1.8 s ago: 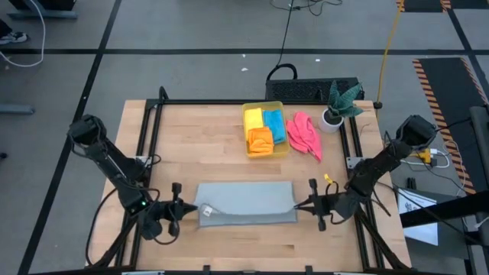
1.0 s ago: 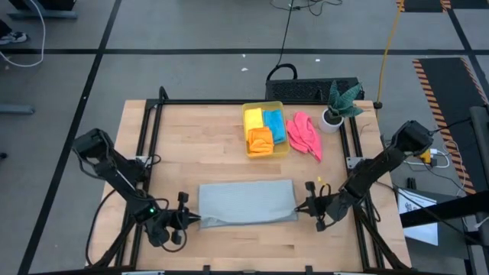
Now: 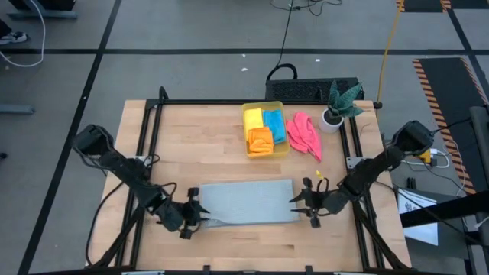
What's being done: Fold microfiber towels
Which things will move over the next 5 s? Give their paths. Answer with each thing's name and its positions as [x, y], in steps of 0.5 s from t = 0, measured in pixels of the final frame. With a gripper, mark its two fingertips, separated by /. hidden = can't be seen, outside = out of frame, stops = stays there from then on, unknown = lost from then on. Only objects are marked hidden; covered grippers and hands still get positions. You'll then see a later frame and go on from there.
grey microfiber towel: [248, 203] [248, 203] [247, 204] [246, 206] [247, 205] [255, 202] [253, 202] [251, 202] [251, 203] [255, 202] [258, 202]
robot's left gripper: [209, 214]/[208, 219] [204, 221]/[202, 226] [210, 213]/[209, 218] [211, 224]/[209, 229] [206, 198]/[206, 202] [221, 203]/[221, 209] [216, 207]/[217, 212] [220, 212]/[220, 218] [215, 204]/[216, 208] [227, 201]/[228, 206] [223, 206]/[223, 210]
robot's right gripper: [290, 210]/[289, 203] [289, 206]/[288, 199] [288, 207]/[287, 200] [286, 204]/[286, 197] [288, 196]/[288, 195] [287, 186]/[287, 185] [288, 167]/[288, 166] [284, 182]/[284, 176] [291, 187]/[292, 185] [284, 174]/[285, 173] [286, 162]/[287, 160]

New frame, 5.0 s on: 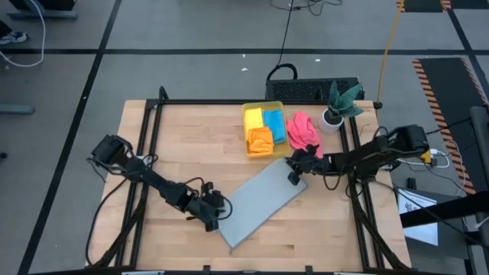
grey microfiber towel: [258, 202] [254, 203] [241, 209] [230, 211] [225, 207] [222, 201] [220, 196] [218, 192] stops
robot's left gripper: [223, 206]/[223, 210] [224, 206]/[225, 211] [217, 212]/[218, 216] [207, 215]/[209, 220] [221, 176]/[224, 180] [226, 164]/[228, 168] [199, 150]/[202, 153] [207, 180]/[210, 184] [202, 188]/[205, 191] [213, 232]/[211, 237] [214, 247]/[212, 252]
robot's right gripper: [286, 162]/[287, 160] [281, 173]/[281, 173] [274, 181]/[274, 181] [240, 173]/[240, 173] [241, 168]/[241, 168] [262, 197]/[262, 197] [261, 201]/[261, 201] [239, 221]/[238, 219] [243, 219]/[243, 218] [244, 230]/[244, 228] [245, 235]/[244, 229]

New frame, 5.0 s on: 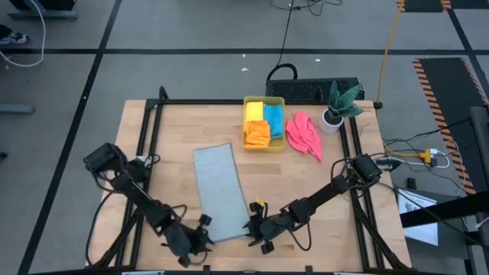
grey microfiber towel: [222, 192] [222, 192] [221, 193] [219, 196] [219, 196] [219, 196] [223, 203] [224, 203] [224, 198] stops
robot's left gripper: [214, 247]/[212, 252] [213, 236]/[208, 246] [213, 238]/[210, 245] [211, 244]/[211, 245] [211, 244]/[211, 245] [212, 242]/[211, 244] [214, 253]/[213, 254] [210, 240]/[210, 242] [203, 221]/[203, 223] [210, 220]/[210, 223] [213, 204]/[214, 215]
robot's right gripper: [245, 235]/[244, 229] [246, 235]/[245, 229] [254, 241]/[251, 236] [251, 236]/[246, 229] [255, 244]/[248, 238] [248, 235]/[243, 230] [250, 239]/[250, 238] [244, 226]/[244, 226] [241, 205]/[241, 205] [243, 215]/[243, 214] [244, 215]/[243, 214]

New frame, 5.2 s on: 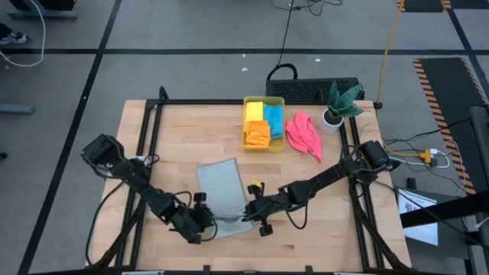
grey microfiber towel: [224, 199] [224, 201] [222, 211] stops
robot's left gripper: [214, 215]/[213, 224] [214, 237]/[214, 238] [213, 250]/[213, 251] [223, 227]/[223, 228] [223, 219]/[223, 220] [223, 218]/[223, 218] [221, 223]/[221, 224] [210, 252]/[210, 252] [207, 248]/[207, 248] [206, 232]/[206, 232] [208, 227]/[208, 228]
robot's right gripper: [244, 215]/[243, 215] [246, 222]/[246, 222] [251, 239]/[248, 232] [251, 244]/[246, 230] [256, 243]/[252, 227] [251, 241]/[250, 225] [249, 233]/[249, 233] [245, 238]/[245, 238] [242, 235]/[242, 234] [239, 221]/[239, 221] [241, 215]/[241, 215]

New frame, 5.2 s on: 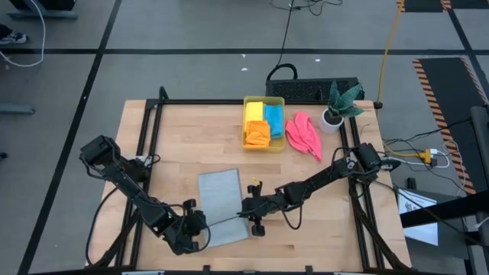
robot's left gripper: [206, 228]/[207, 228] [205, 217]/[205, 218] [204, 246]/[204, 246] [207, 225]/[207, 226] [205, 228]/[205, 229] [205, 218]/[206, 223] [211, 224]/[211, 229] [209, 219]/[210, 224] [210, 212]/[212, 216] stops
robot's right gripper: [239, 215]/[239, 215] [239, 210]/[239, 209] [241, 238]/[241, 238] [239, 212]/[239, 212] [238, 213]/[238, 213] [239, 213]/[239, 209] [239, 224]/[238, 218] [247, 230]/[247, 230] [244, 227]/[244, 227] [249, 238]/[248, 237] [241, 219]/[241, 216]

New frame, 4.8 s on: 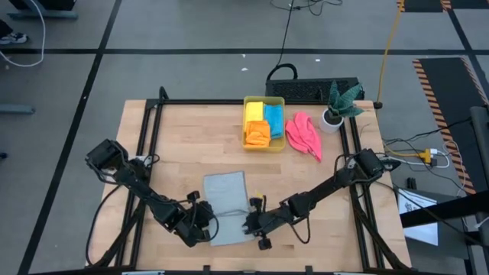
robot's left gripper: [213, 212]/[214, 216] [214, 212]/[215, 216] [222, 214]/[223, 219] [224, 211]/[225, 215] [222, 211]/[223, 216] [223, 207]/[223, 212] [230, 224]/[230, 230] [234, 230]/[230, 244] [228, 231]/[227, 245] [230, 228]/[230, 239] [229, 235]/[229, 236]
robot's right gripper: [243, 232]/[242, 228] [246, 208]/[246, 206] [245, 222]/[244, 217] [245, 237]/[241, 227] [243, 231]/[243, 230] [245, 236]/[245, 236] [244, 227]/[244, 227] [243, 224]/[243, 224] [242, 223]/[242, 223] stops

